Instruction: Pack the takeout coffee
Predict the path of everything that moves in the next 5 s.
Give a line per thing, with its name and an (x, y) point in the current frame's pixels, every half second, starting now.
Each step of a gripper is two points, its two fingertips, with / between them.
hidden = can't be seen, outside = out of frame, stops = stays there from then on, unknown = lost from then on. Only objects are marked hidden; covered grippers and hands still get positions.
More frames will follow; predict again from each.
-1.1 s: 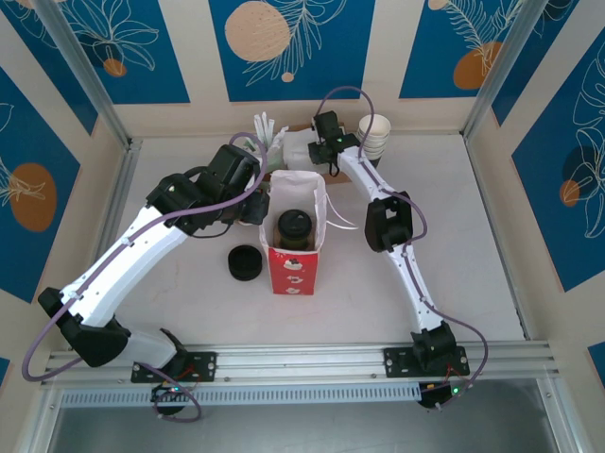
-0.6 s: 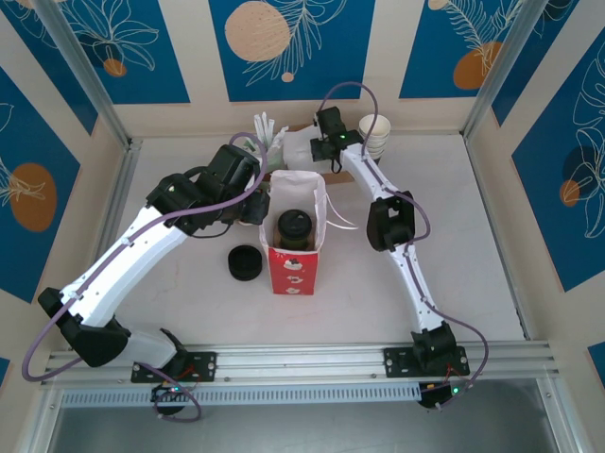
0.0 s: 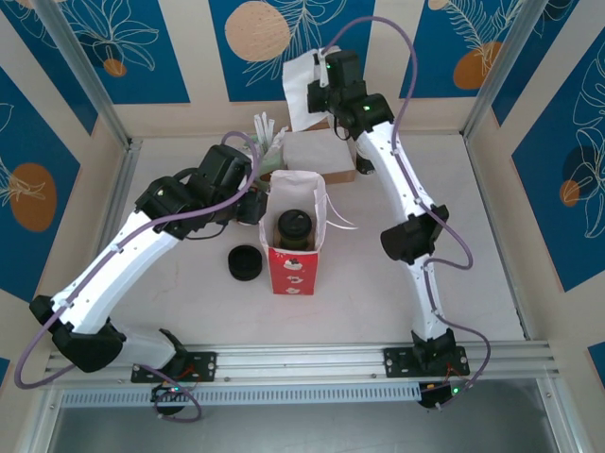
white paper napkin: (307, 90) (294, 109) (281, 129) (281, 156) (285, 185) (290, 209) (296, 216) (296, 221) stops
robot's left gripper: (251, 200)/(261, 202) (232, 193)/(250, 196) (190, 193)/(232, 199) (171, 200)/(216, 205) (172, 202)/(217, 207) (173, 204)/(217, 209) (173, 207)/(217, 212) (173, 208)/(217, 213) (173, 208)/(217, 213) (173, 201)/(217, 205) (165, 188)/(210, 191)
robot's right gripper: (317, 88)/(317, 88) (324, 72)/(324, 72) (296, 109)/(297, 109) (293, 162)/(293, 162) (290, 188)/(291, 188) (301, 207)/(302, 207) (309, 217)/(309, 217) (301, 216)/(310, 216) (292, 201)/(304, 200) (305, 177)/(321, 175) (376, 172)/(400, 174)

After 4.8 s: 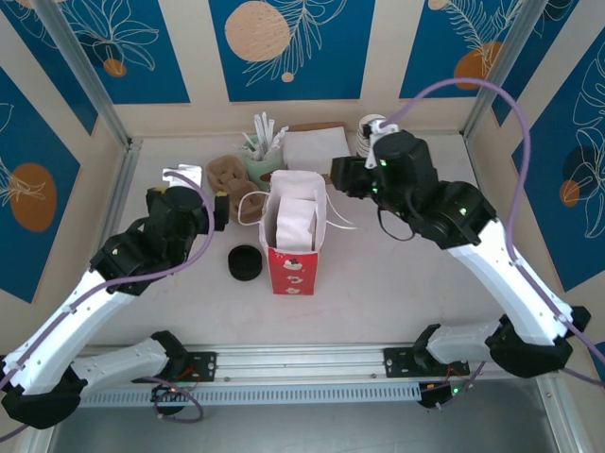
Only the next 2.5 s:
robot's left gripper: (171, 190)/(217, 194) (148, 199)/(191, 196) (139, 236)/(174, 226) (157, 227)/(191, 220) (174, 220)/(206, 219) (174, 219)/(207, 218)
robot's right gripper: (337, 163)/(357, 162) (399, 188)/(433, 194) (403, 217)/(436, 224) (385, 212)/(416, 213) (381, 213)/(411, 212) (380, 213)/(410, 212)

